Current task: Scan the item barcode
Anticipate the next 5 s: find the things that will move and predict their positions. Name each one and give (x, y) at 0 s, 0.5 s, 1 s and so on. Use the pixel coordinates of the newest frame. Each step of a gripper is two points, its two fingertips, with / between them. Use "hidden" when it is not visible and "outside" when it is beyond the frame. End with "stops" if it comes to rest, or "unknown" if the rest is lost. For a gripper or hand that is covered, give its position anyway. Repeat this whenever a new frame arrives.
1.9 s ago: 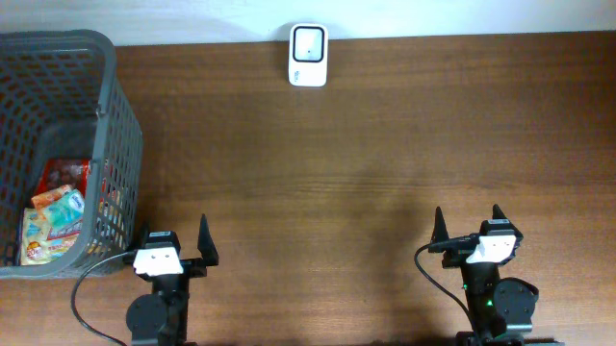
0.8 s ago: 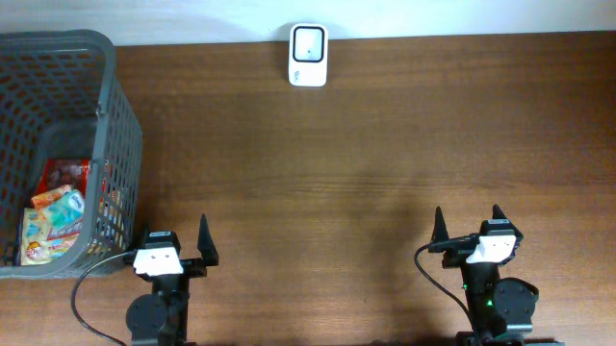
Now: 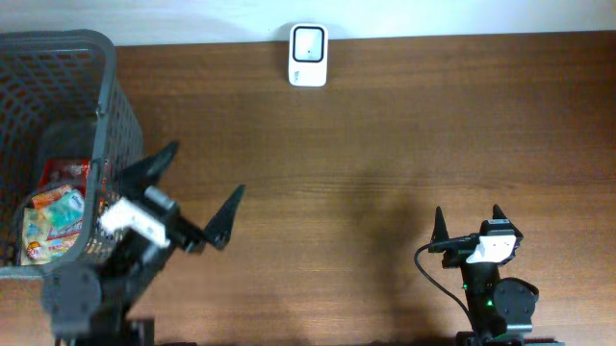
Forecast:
teal tissue pack: (64, 208) hidden (64, 208) (67, 207) (69, 207) (83, 54) (358, 157) (361, 158) stops
orange tissue pack: (54, 200) hidden (54, 200) hidden hidden (58, 200) (56, 201) (60, 200) (64, 199) (66, 202) (69, 204)
left gripper: (177, 142)/(244, 185) (183, 75)/(179, 121) (92, 126)/(86, 154) (72, 170)/(58, 191) (80, 187)/(65, 203) (83, 41)/(77, 66) (372, 159)/(350, 155) (246, 165)/(227, 170) (120, 171)/(104, 185) (73, 176)/(58, 196) (74, 181)/(59, 199)

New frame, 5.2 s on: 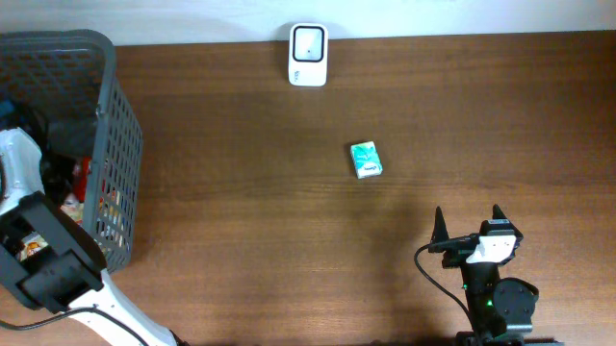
orange tissue pack: (70, 205) (227, 50) (340, 159) (339, 158) (339, 158) (339, 158) (340, 158) stops
red Hacks candy bag: (64, 178) (64, 178) (64, 178) (64, 178) (64, 178) (98, 154) (250, 78) (309, 159) stops
yellow snack bag: (56, 234) (56, 234) (56, 234) (56, 234) (56, 234) (56, 234) (56, 234) (56, 234) (56, 234) (51, 209) (78, 119)
left gripper: (74, 183)/(60, 200) (219, 40)/(229, 73) (355, 164)/(329, 161) (17, 60)/(6, 81) (75, 136)/(54, 159) (114, 136)/(100, 157) (253, 66)/(249, 91) (269, 117)/(243, 121) (44, 117)/(24, 146) (69, 168)/(53, 189) (68, 88)/(54, 111)

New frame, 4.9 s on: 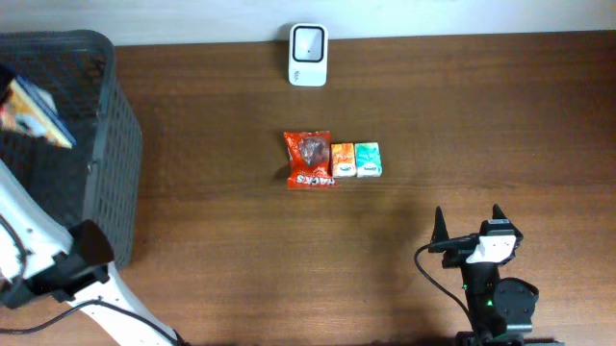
teal tissue pack: (368, 160) (368, 160) (368, 160) (368, 160) (368, 157) (367, 150) (367, 143) (398, 163) (387, 144) (391, 157) (376, 158)
red Hacks candy bag: (309, 159) (309, 159) (309, 161) (309, 162) (308, 163) (304, 166) stops
yellow snack bag: (33, 112) (260, 147) (260, 154) (257, 154) (255, 155) stops
left gripper: (13, 79)/(2, 108) (286, 125)/(264, 122) (286, 40)/(286, 81) (247, 33)/(249, 72) (223, 28)/(227, 67) stops
right gripper: (439, 207)/(496, 205) (439, 207)/(496, 205) (439, 207)/(496, 205) (408, 176)/(446, 193) (387, 155)/(411, 180) (379, 148)/(398, 165) (372, 141)/(385, 150) (386, 160)/(416, 162) (380, 144)/(398, 147) (404, 151)/(425, 161) (380, 156)/(394, 162)

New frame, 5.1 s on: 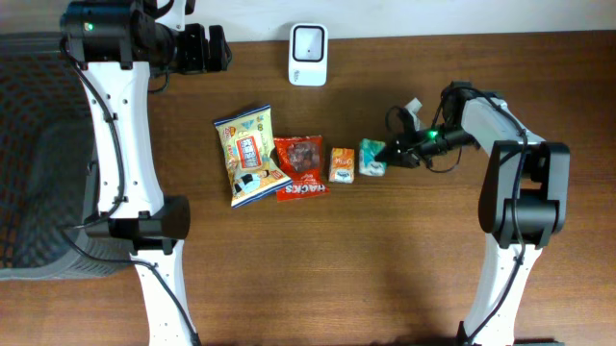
right gripper: (375, 157)/(387, 161) (313, 49)/(323, 62) (389, 64)/(406, 78) (474, 87)/(500, 102) (507, 105)/(538, 120) (434, 116)/(463, 126) (360, 127)/(387, 133) (320, 128)/(346, 135) (315, 125)/(341, 135) (326, 130)/(354, 142) (393, 163)/(427, 174)

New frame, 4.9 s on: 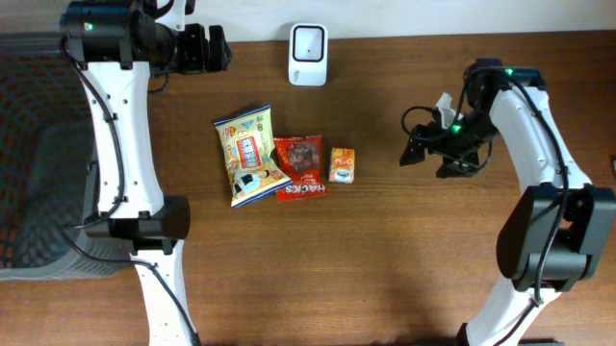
orange tissue pack: (342, 165) (342, 165) (352, 170) (363, 175) (369, 178) (350, 145) (382, 122) (394, 96) (375, 64) (356, 32) (499, 75)
right gripper: (401, 163)/(437, 175) (342, 158)/(360, 165) (351, 160)/(366, 166) (361, 162)/(372, 166) (368, 164)/(387, 169) (353, 144)/(367, 151) (384, 117)/(394, 126) (395, 90)/(403, 100) (375, 64)/(385, 75) (356, 37)/(366, 49) (499, 70)/(512, 81)

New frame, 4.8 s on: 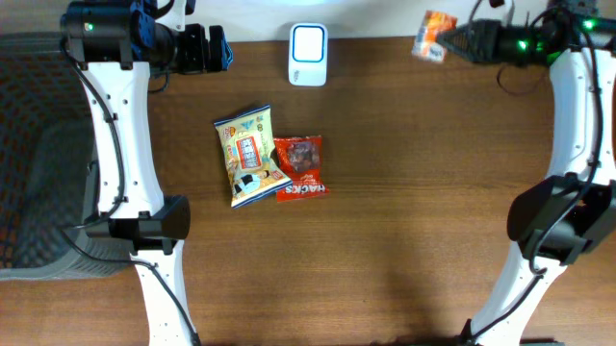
orange tissue pack: (434, 37) (597, 132) (596, 161) stops
red Hacks candy bag: (300, 168) (300, 168) (300, 168) (300, 168) (300, 168) (301, 168) (366, 162) (400, 158) (386, 157) (385, 166) (394, 183)
right gripper: (437, 37)/(449, 46) (591, 119)/(608, 133) (594, 148)/(611, 157) (471, 147)/(487, 152) (348, 146)/(363, 148) (302, 156)/(316, 158) (350, 158)/(364, 165) (379, 151)/(394, 161) (378, 146)/(392, 153) (403, 152)/(418, 162) (404, 171)/(417, 180)

